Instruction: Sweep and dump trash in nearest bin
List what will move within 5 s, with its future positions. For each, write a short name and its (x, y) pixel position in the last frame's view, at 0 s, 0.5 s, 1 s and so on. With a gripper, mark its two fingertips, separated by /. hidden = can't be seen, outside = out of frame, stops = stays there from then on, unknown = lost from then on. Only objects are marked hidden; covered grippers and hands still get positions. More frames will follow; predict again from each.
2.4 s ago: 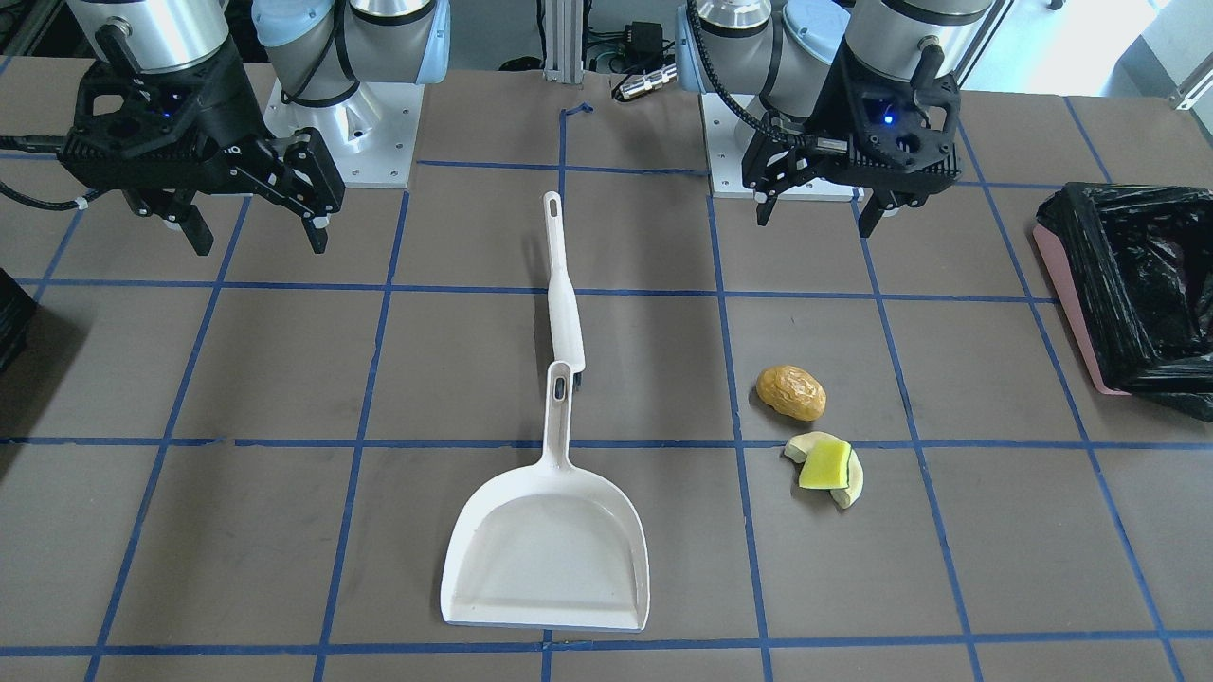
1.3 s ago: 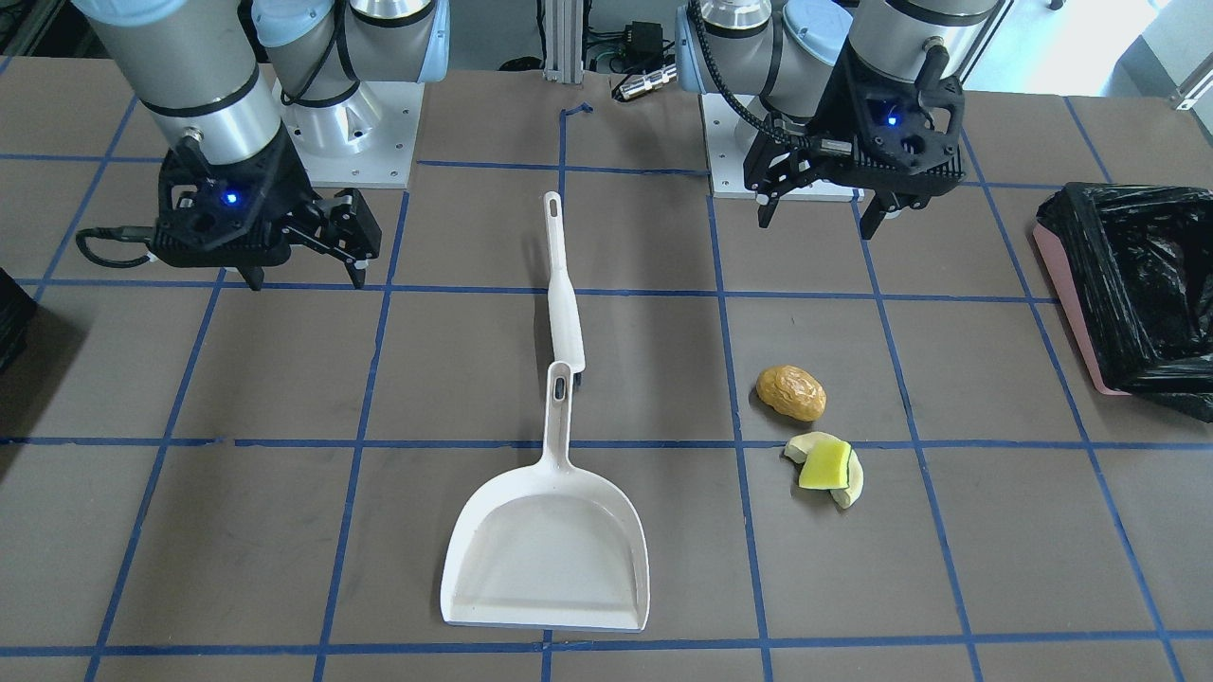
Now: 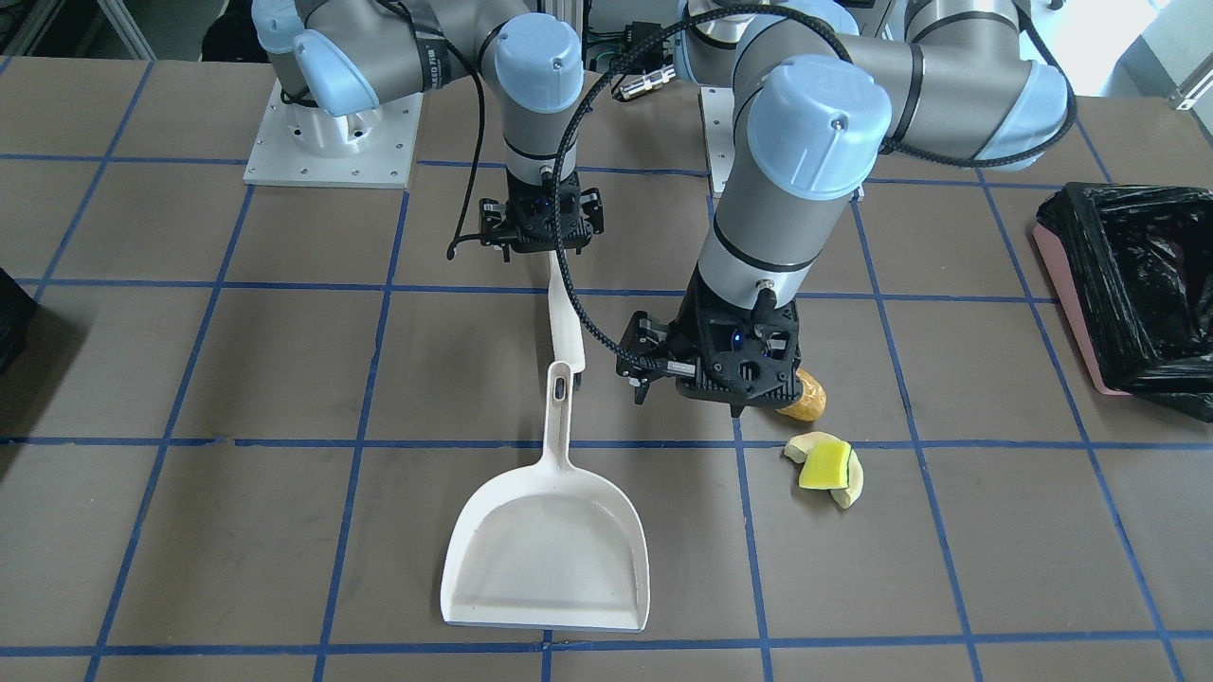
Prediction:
white hand brush: (563, 294) hidden hidden hidden hidden hidden hidden (550, 294) (544, 306) (539, 323) (551, 340)
white dustpan: (546, 532) (546, 532) (546, 532) (542, 533) (535, 533) (527, 534) (529, 542) (544, 560) (666, 559) (818, 547) (922, 470)
robot's left gripper: (727, 407)/(640, 395) (655, 425)/(573, 417) (591, 411)/(517, 403) (587, 408)/(515, 395) (591, 401)/(523, 388) (583, 403)/(526, 392) (563, 402)/(538, 397) (574, 411)/(547, 405) (705, 451)/(675, 442) (898, 414)/(869, 398) (1043, 377)/(1021, 354)
robot's right gripper: (571, 253)/(506, 259) (581, 222)/(521, 228) (584, 222)/(529, 228) (580, 223)/(529, 226) (577, 225)/(529, 226) (567, 227)/(539, 228) (560, 227)/(543, 227) (563, 225)/(546, 224) (569, 234)/(552, 231) (574, 253)/(557, 249) (589, 270)/(571, 265)

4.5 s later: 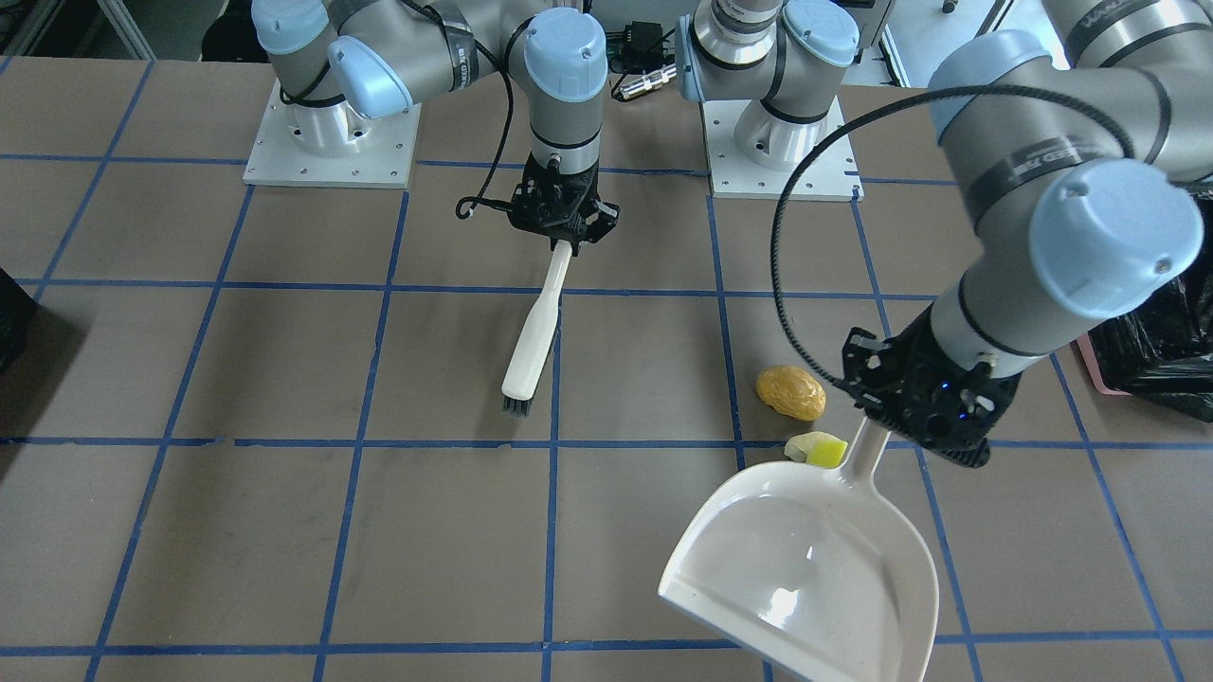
white hand brush: (538, 322) (550, 339) (595, 343) (644, 345) (688, 339) (722, 320) (756, 322) (777, 336) (805, 346) (837, 350) (845, 349)
white dustpan: (809, 553) (913, 477) (939, 456) (955, 442) (963, 435) (957, 437) stops
brown potato-like lump: (790, 392) (790, 392) (790, 392) (790, 392) (790, 392) (790, 392) (793, 393) (809, 400) (835, 411) (873, 425) (905, 427)
robot's left gripper: (885, 420)/(855, 404) (1032, 377)/(1008, 355) (1107, 396)/(1093, 371) (1099, 422)/(1089, 397) (1097, 428)/(1088, 404) (1089, 433)/(1081, 409) (1087, 435)/(1079, 411) stops
robot's right gripper: (573, 252)/(556, 248) (587, 268)/(570, 263) (601, 278)/(584, 272) (669, 280)/(652, 274) (735, 266)/(719, 259) (769, 258)/(754, 249) (803, 270)/(788, 262) (821, 284)/(805, 276) (827, 280)/(810, 275) (845, 281)/(827, 280) (859, 281)/(842, 286)

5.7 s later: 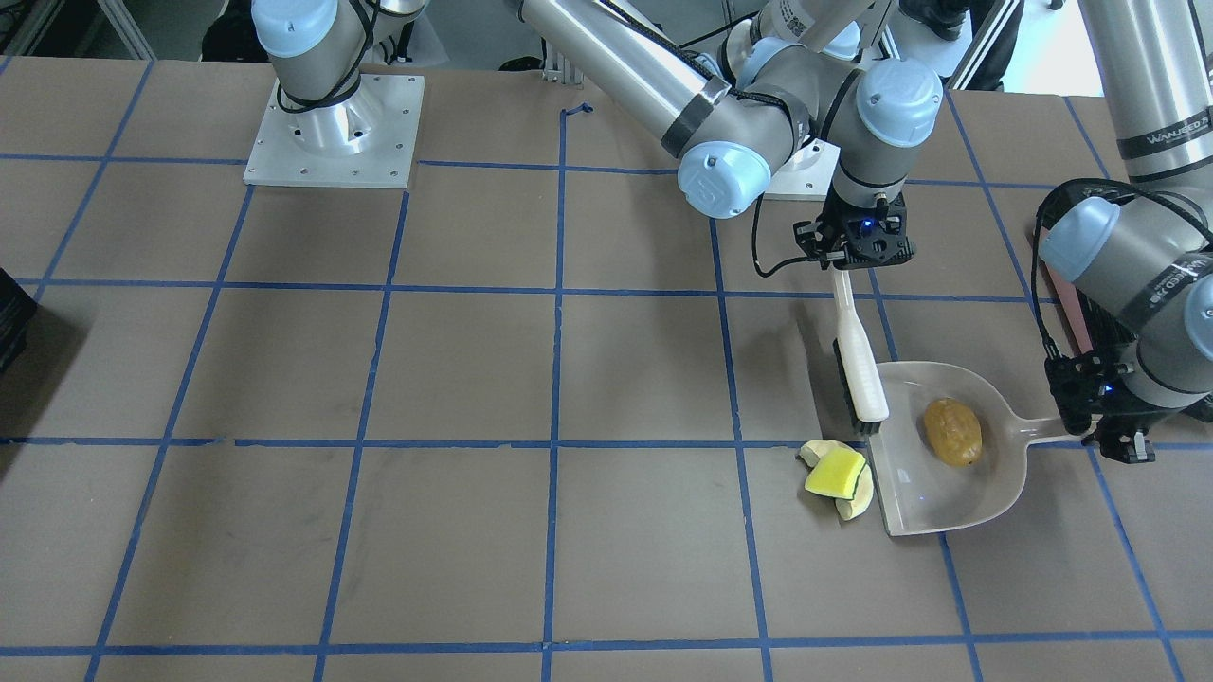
white hand brush: (857, 347) (817, 360) (778, 374) (766, 390) (781, 409) (803, 422) (845, 418) (881, 404) (829, 415) (777, 426) (710, 416)
brown potato-like lump: (951, 430) (951, 430) (951, 430) (951, 431) (949, 433) (948, 434) (949, 433) (955, 424) (961, 423) (966, 422) (980, 415)
yellow sponge piece: (834, 472) (834, 472) (834, 472) (834, 472) (834, 472) (846, 472) (896, 472) (954, 459) (967, 463) (980, 467) (1000, 464)
pale curved peel piece: (841, 475) (841, 475) (841, 475) (841, 475) (841, 475) (852, 476) (891, 476) (931, 470) (936, 468) (940, 466) (954, 460)
robot's right gripper: (835, 260)/(817, 261) (795, 247)/(778, 244) (788, 300)/(770, 295) (820, 336)/(802, 331) (823, 342)/(804, 337) (825, 343)/(807, 339) (832, 324)/(813, 325) (822, 320)/(807, 329) (803, 324)/(789, 333) (802, 328)/(783, 331) (715, 320)/(695, 319)

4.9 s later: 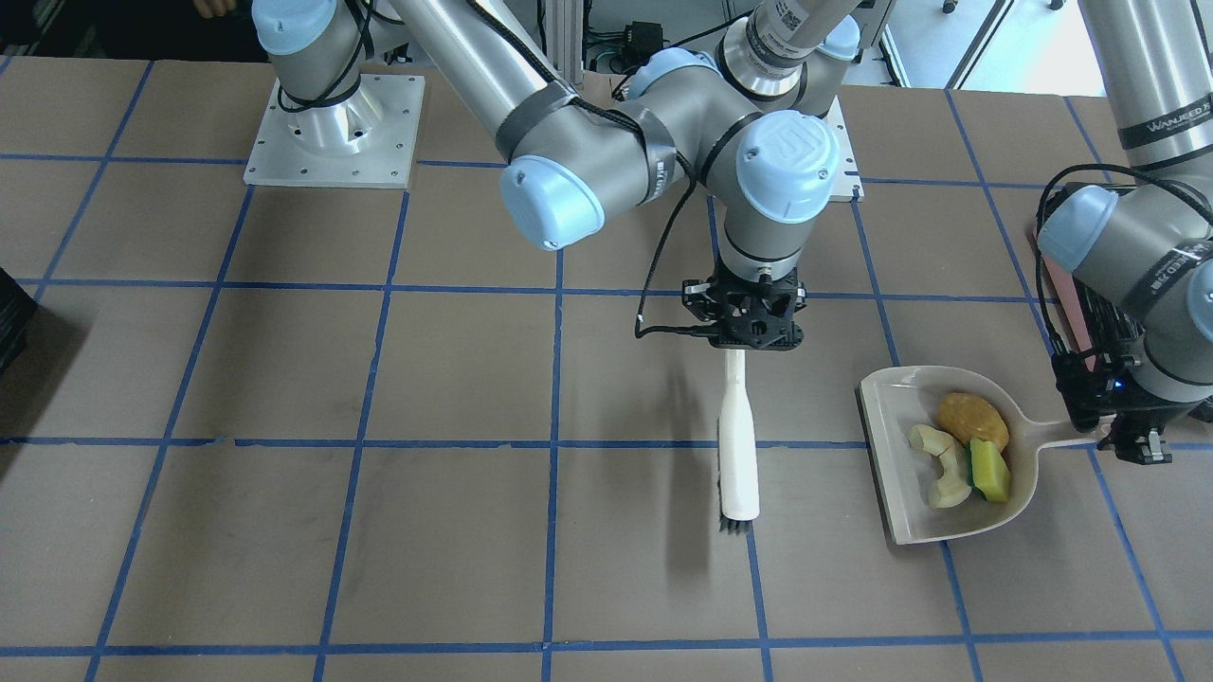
white hand brush: (737, 434) (627, 363) (569, 319) (565, 309) (563, 311) (562, 314) (561, 310) stops
white dustpan: (963, 451) (1004, 433) (1094, 374) (1192, 277) hidden hidden hidden hidden hidden hidden (1073, 462)
brown potato-like lump: (970, 421) (1009, 399) (1095, 337) (1189, 241) (1200, 227) (1206, 218) (1166, 226) (1109, 241) stops
yellow sponge piece: (989, 470) (1034, 448) (1129, 387) hidden hidden hidden hidden (1152, 273) stops
pale curved peel piece: (944, 464) (986, 446) (1077, 389) (1182, 294) hidden hidden hidden hidden hidden hidden hidden
robot's left gripper: (1101, 446)/(1092, 422) (1128, 429)/(1116, 404) outside outside outside outside outside outside outside outside outside/(1180, 347)
robot's right gripper: (744, 331)/(724, 330) (631, 272)/(612, 271) (572, 241)/(555, 240) (569, 233)/(552, 232) (567, 235)/(550, 234) (566, 236)/(549, 235) (564, 237)/(546, 236) (575, 238)/(534, 236) (590, 241)/(528, 239) (608, 217)/(533, 215) (484, 176)/(386, 174)

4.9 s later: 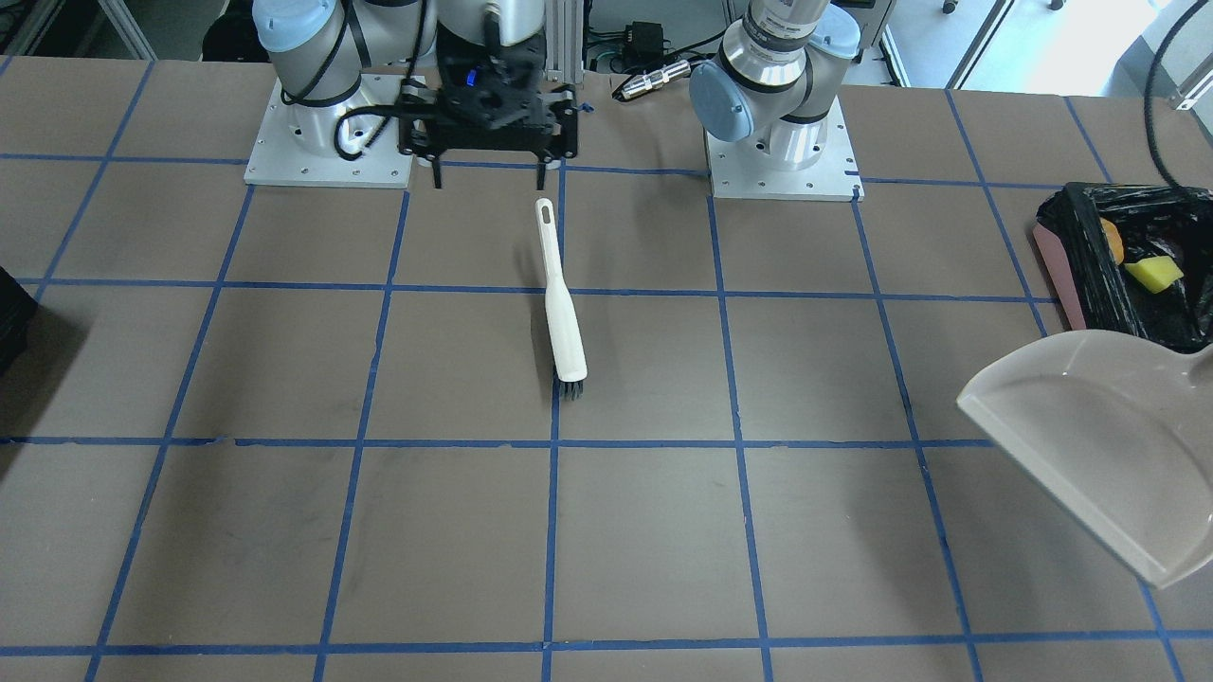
white dustpan: (1118, 445) (937, 511) (775, 556) (652, 559) (566, 558) (539, 550) stops
robot's left gripper: outside (1015, 399)/(981, 383) (793, 401)/(762, 392) (679, 409)/(650, 401) (607, 424)/(580, 418) (579, 415)/(553, 410) (570, 412)/(545, 409) (569, 408)/(543, 405) (577, 397)/(529, 392) (614, 374)/(536, 369) (777, 342)/(687, 331)
robot's right gripper: (537, 187)/(445, 185) (361, 159)/(257, 160) (340, 174)/(244, 176) (338, 181)/(239, 181) (316, 199)/(208, 200) (314, 200)/(207, 201) (304, 202)/(198, 202) stops

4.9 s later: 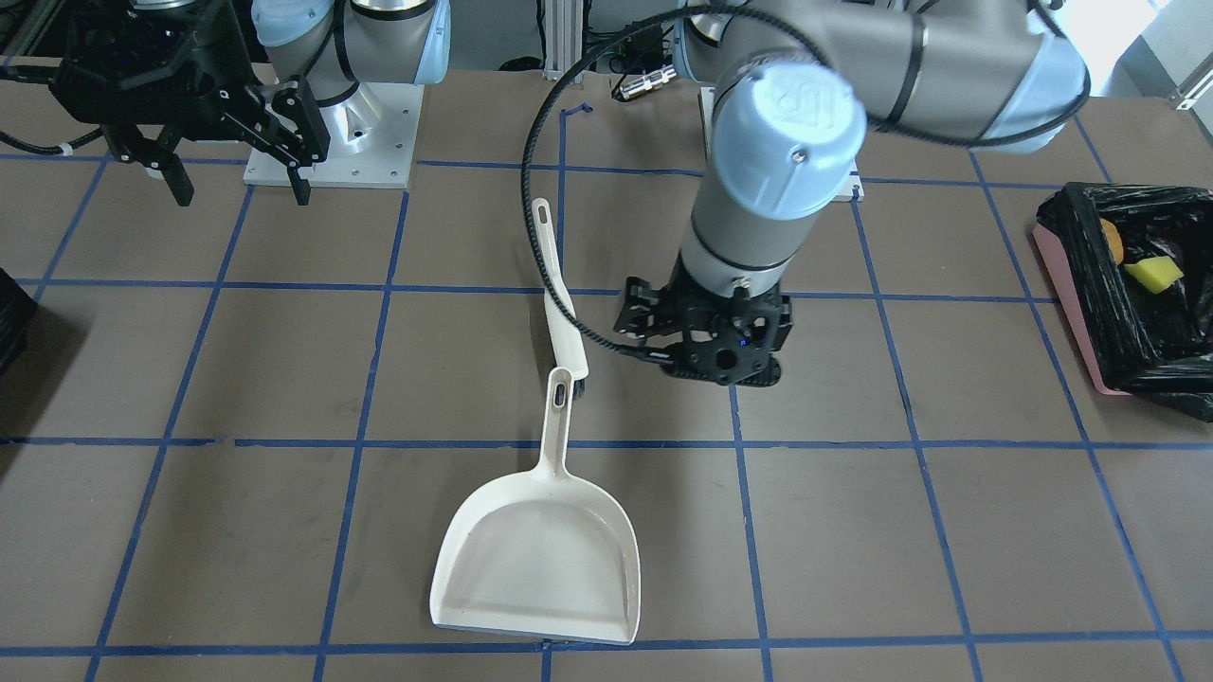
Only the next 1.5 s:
robot's left gripper: (727, 356)/(641, 345) (888, 291)/(792, 280) (930, 264)/(836, 256) (914, 261)/(822, 260)

